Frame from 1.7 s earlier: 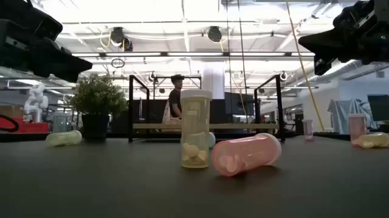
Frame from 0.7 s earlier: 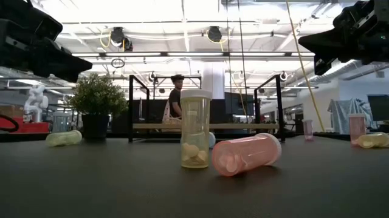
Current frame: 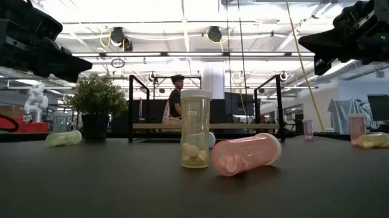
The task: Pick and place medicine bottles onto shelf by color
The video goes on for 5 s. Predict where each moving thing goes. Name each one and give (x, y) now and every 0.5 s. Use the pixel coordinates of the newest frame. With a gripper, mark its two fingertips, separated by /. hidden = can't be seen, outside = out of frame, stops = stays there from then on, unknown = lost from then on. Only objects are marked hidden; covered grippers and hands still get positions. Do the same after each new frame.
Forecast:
left gripper: (92, 64)/(92, 67) (92, 64)/(92, 66) (93, 62)/(92, 65) (98, 37)/(97, 40) outside outside (93, 23)/(90, 24) (83, 52)/(80, 53) (74, 82)/(69, 82) (65, 110)/(59, 109) (62, 117)/(55, 117)
right gripper: (298, 40)/(298, 42) (292, 51)/(292, 53) (288, 29)/(288, 31) (278, 6)/(278, 8) outside outside (248, 32)/(248, 34) (246, 26)/(246, 28) (244, 19)/(244, 21) (241, 13)/(241, 15) (241, 13)/(241, 15)

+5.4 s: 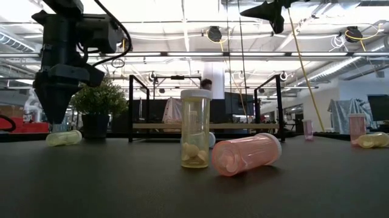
light blue pill bottle: (60, 126) (60, 126) (60, 126) (60, 126) (60, 126) (60, 126) (72, 110) (101, 69) (141, 60) (169, 79) (168, 101)
left gripper: (60, 123)/(52, 124) (61, 123)/(52, 123) (62, 122)/(52, 123) (64, 117)/(61, 118) (65, 116)/(63, 117) (65, 117)/(63, 117) (76, 100)/(74, 101) (103, 59)/(102, 60) (142, 51)/(143, 51) (169, 72)/(172, 72) (167, 94)/(170, 94)
right gripper: (240, 13)/(240, 15) (240, 13)/(240, 15) (240, 13)/(240, 15) (240, 13)/(240, 15) (240, 12)/(240, 14) (239, 12)/(239, 13) (243, 10)/(243, 12) (253, 5)/(253, 8) (263, 5)/(263, 12) (264, 15)/(265, 25) (255, 31)/(258, 38)

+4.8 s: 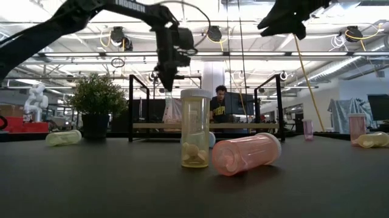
light blue pill bottle: (168, 99) (167, 104) (165, 109) (164, 114) stops
left gripper: (168, 91)/(171, 91) (165, 97)/(168, 97) (164, 102)/(168, 102) (164, 108)/(167, 108) (163, 110)/(167, 110) (159, 96)/(165, 96) (159, 46)/(170, 43) (153, 16)/(165, 13) (117, 36)/(130, 34) (68, 91)/(80, 93) (63, 126)/(76, 126)
right gripper: (258, 27)/(261, 35) (250, 36)/(255, 44) (250, 36)/(255, 43) (250, 36)/(255, 43) (250, 36)/(255, 43) (249, 34)/(253, 41) (242, 1)/(241, 12) (250, 0)/(251, 4) (242, 16)/(242, 18) (219, 40)/(219, 43) (213, 41)/(214, 45)

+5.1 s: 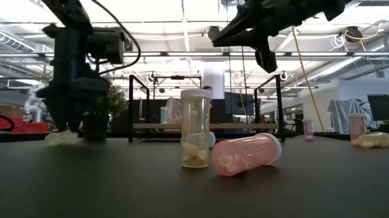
pale yellow-green pill bottle: (61, 139) (55, 138) (47, 139) (50, 139) (52, 139) (52, 139) (117, 80) hidden hidden hidden hidden
left gripper: (61, 133)/(75, 133) (52, 139)/(72, 141) (60, 124)/(68, 122) (51, 135)/(67, 133) (42, 145)/(67, 144) (51, 143)/(67, 144) (114, 69)/(133, 81) outside outside outside outside
right gripper: (212, 42)/(213, 45) (211, 42)/(213, 47) (210, 47)/(211, 51) (210, 45)/(212, 49) (211, 43)/(213, 48) (211, 43)/(213, 48) (208, 14)/(208, 27) outside outside outside outside

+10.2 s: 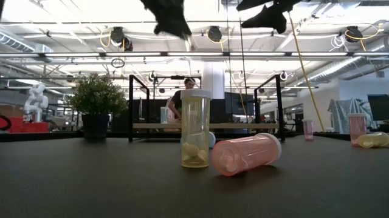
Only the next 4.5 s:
pale yellow-green pill bottle: (189, 41) (186, 87) (183, 107) (183, 111) (184, 112) (185, 114) stops
left gripper: (185, 39)/(191, 34) (183, 83)/(188, 81) (180, 103)/(185, 101) (181, 106)/(186, 105) (182, 108)/(186, 107) (182, 110)/(187, 109) (183, 111)/(189, 110) (183, 104)/(190, 102) (185, 83)/(191, 79) (180, 51)/(186, 45)
right gripper: (236, 9)/(241, 25) (240, 17)/(246, 30) (239, 28)/(247, 39) (238, 29)/(247, 40) (239, 29)/(247, 40) (239, 29)/(247, 40) (239, 29)/(247, 41) (239, 29)/(247, 41) (244, 34)/(254, 47) (258, 31)/(267, 47)

